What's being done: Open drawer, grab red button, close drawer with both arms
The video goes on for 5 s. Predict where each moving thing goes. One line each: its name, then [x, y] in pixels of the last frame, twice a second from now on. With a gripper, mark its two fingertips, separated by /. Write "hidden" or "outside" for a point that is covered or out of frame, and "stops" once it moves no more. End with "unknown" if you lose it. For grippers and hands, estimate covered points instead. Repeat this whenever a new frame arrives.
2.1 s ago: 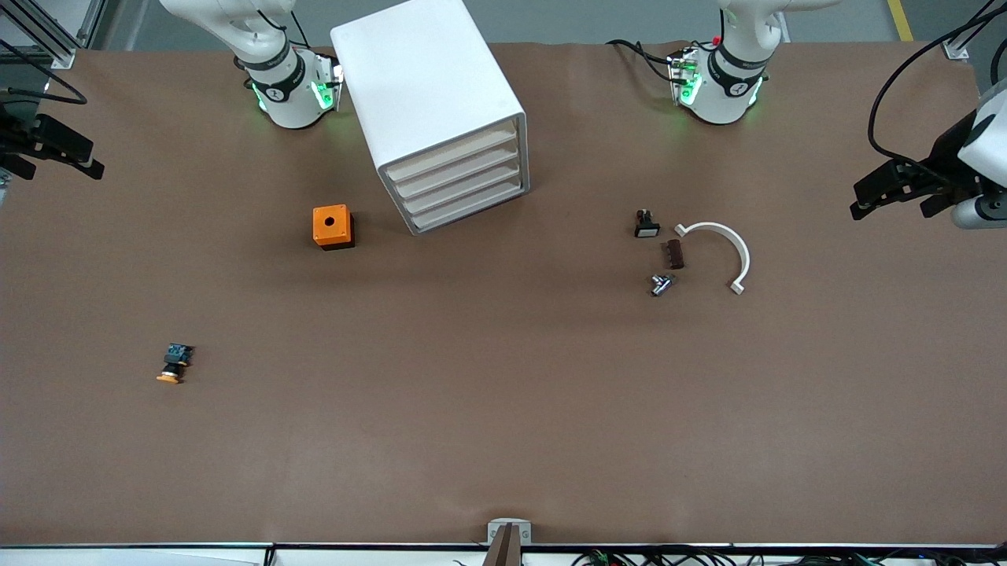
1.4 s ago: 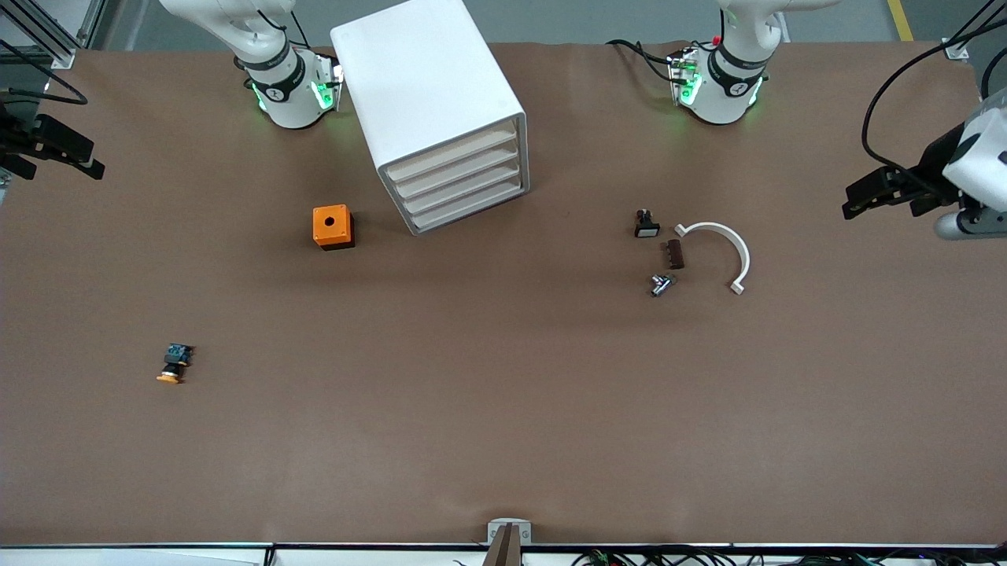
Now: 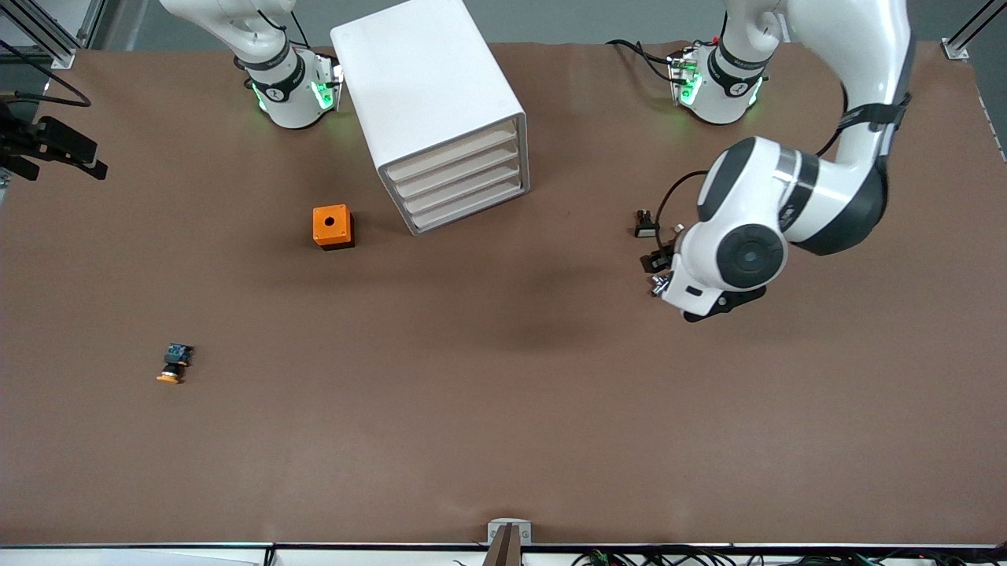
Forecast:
robot's left gripper: [655, 255]/[702, 236] [581, 255]/[617, 223] [545, 255]/[568, 215] [509, 241]/[526, 199] [501, 219]/[508, 192] [501, 199]/[505, 179] [500, 177]/[503, 159] [495, 164]/[498, 147] [491, 156]/[493, 144] [490, 156]/[490, 151] [490, 158]/[490, 153]

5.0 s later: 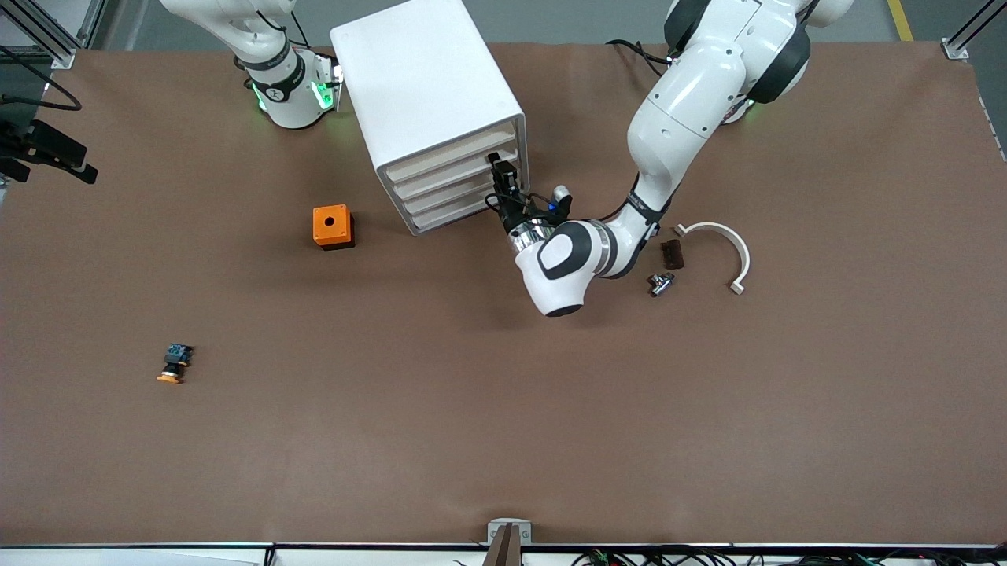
white drawer: [433, 113] [445, 141] [455, 166] [465, 185] [470, 197] stops
red push button: hidden [467, 179] [473, 190] [483, 207] [489, 219] stops
robot's left gripper: [490, 158]/[490, 153] [500, 186]/[500, 182] [512, 210]/[512, 207] [522, 228]/[522, 225] [526, 241]/[527, 233] [526, 260]/[536, 229] [525, 272]/[548, 234] [540, 295]/[570, 260] [531, 328]/[566, 300] [545, 342]/[583, 316] [535, 331]/[574, 307]
robot's right gripper: [30, 176]/[93, 178] [24, 176]/[89, 179] [16, 176]/[83, 180] [52, 203]/[116, 204] [95, 262]/[152, 260] [192, 250]/[241, 269] [333, 221]/[372, 250] [421, 198]/[454, 230] [466, 203]/[494, 235] [473, 205]/[497, 234] [490, 212]/[502, 227]

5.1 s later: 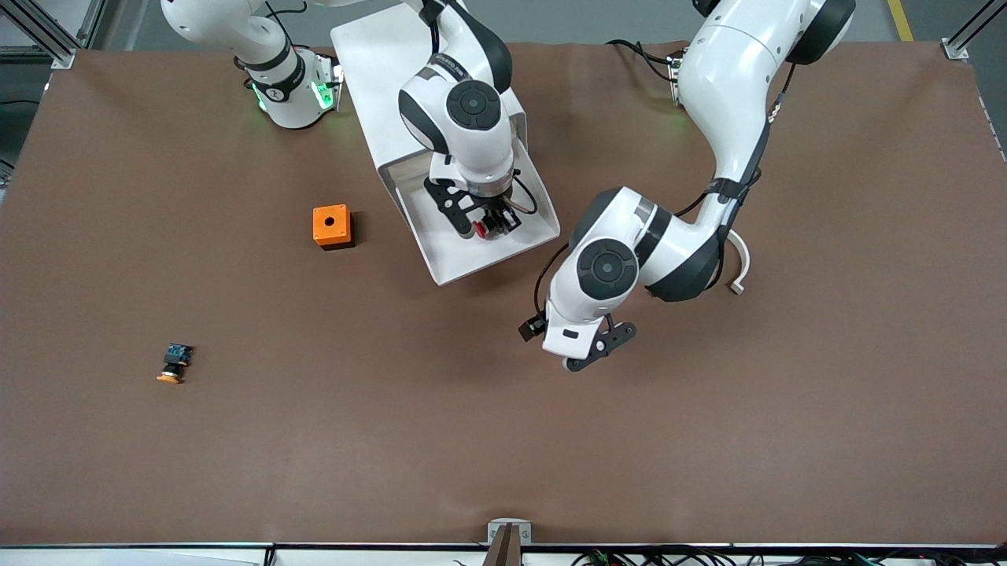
white drawer: [470, 197] [470, 197] [470, 197] [470, 197] [469, 194] [459, 172] [448, 147] [437, 122] [433, 112] stops
red push button: [494, 222] [457, 244] [313, 296] [245, 323] [225, 345] [225, 352] [228, 358] stops
robot's left gripper: [534, 330]/[573, 306] [532, 328]/[568, 301] [520, 316]/[557, 291] [501, 295]/[539, 272] [485, 277]/[524, 257] [460, 245]/[500, 229] [446, 222]/[486, 209] [437, 205]/[477, 192] [432, 194]/[471, 181] [433, 202]/[473, 188] [474, 258]/[515, 235]
robot's right gripper: [491, 212]/[503, 227] [453, 233]/[469, 247] [307, 288]/[327, 298] [232, 320]/[252, 325] [221, 338]/[240, 341] [222, 351]/[241, 353] [221, 355]/[240, 357] [224, 359]/[242, 361] [216, 359]/[235, 361] [218, 359]/[236, 361] [198, 365]/[239, 367]

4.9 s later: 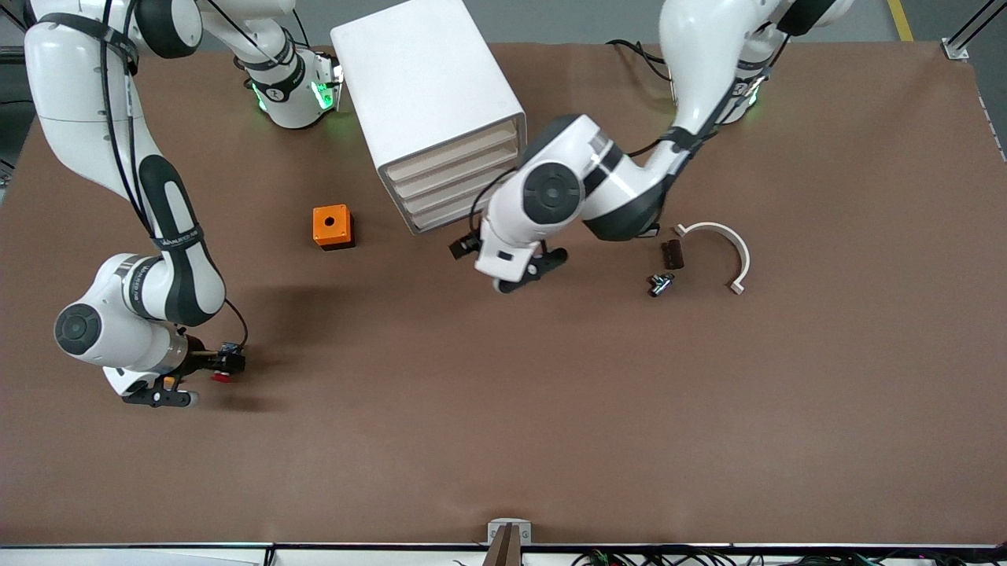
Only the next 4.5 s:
robot's left gripper: [463, 248]/[504, 227] [538, 295]/[577, 265] [589, 311]/[628, 281] [691, 250]/[743, 233] [762, 222]/[818, 212] [803, 180]/[858, 179] [819, 172]/[874, 170] [842, 175]/[901, 173] [858, 175]/[920, 173] [842, 194]/[903, 191]
robot's right gripper: [202, 364]/[239, 366] [183, 357]/[226, 358] [155, 321]/[201, 320] [112, 283]/[167, 280] [109, 258]/[166, 256] [106, 260]/[163, 257] [72, 246]/[134, 245] [63, 223]/[125, 222] [43, 204]/[105, 205] [45, 200]/[107, 199]

